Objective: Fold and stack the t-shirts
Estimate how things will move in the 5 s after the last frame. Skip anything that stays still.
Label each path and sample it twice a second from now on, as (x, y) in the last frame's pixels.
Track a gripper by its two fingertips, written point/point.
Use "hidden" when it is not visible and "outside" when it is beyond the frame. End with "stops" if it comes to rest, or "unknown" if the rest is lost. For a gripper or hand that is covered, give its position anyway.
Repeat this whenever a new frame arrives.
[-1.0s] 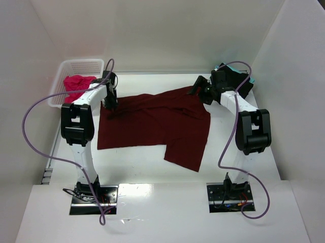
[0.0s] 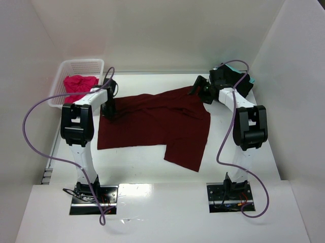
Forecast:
robot's left gripper: (110, 119)/(110, 119) (103, 119)/(103, 119) (105, 119)/(106, 119) (108, 119)/(108, 119) (108, 118)/(108, 118) (108, 118)/(108, 118) (108, 118)/(108, 118) (108, 118)/(108, 118) (108, 117)/(108, 117) (113, 99)/(120, 98) (116, 103)/(116, 103)
robot's right gripper: (188, 94)/(200, 101) (192, 105)/(200, 109) (190, 109)/(200, 114) (193, 110)/(204, 114) (196, 111)/(205, 115) (197, 111)/(207, 116) (201, 114)/(204, 115) (206, 115)/(206, 115) (209, 115)/(210, 116) (202, 94)/(212, 99) (197, 86)/(207, 91)

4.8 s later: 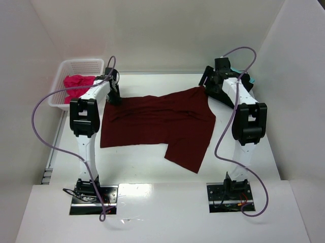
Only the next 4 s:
robot's left gripper: (116, 105)/(118, 104) (116, 100)/(116, 100) (117, 92)/(118, 91) (105, 75)/(114, 73) (95, 122)/(112, 117) (96, 136)/(110, 128) (93, 137)/(107, 127) stops
robot's right gripper: (199, 85)/(209, 90) (195, 90)/(204, 94) (194, 90)/(203, 94) (198, 90)/(210, 96) (194, 118)/(207, 126) (185, 142)/(197, 153) (183, 159)/(197, 168) (184, 162)/(195, 170) (189, 164)/(189, 164)

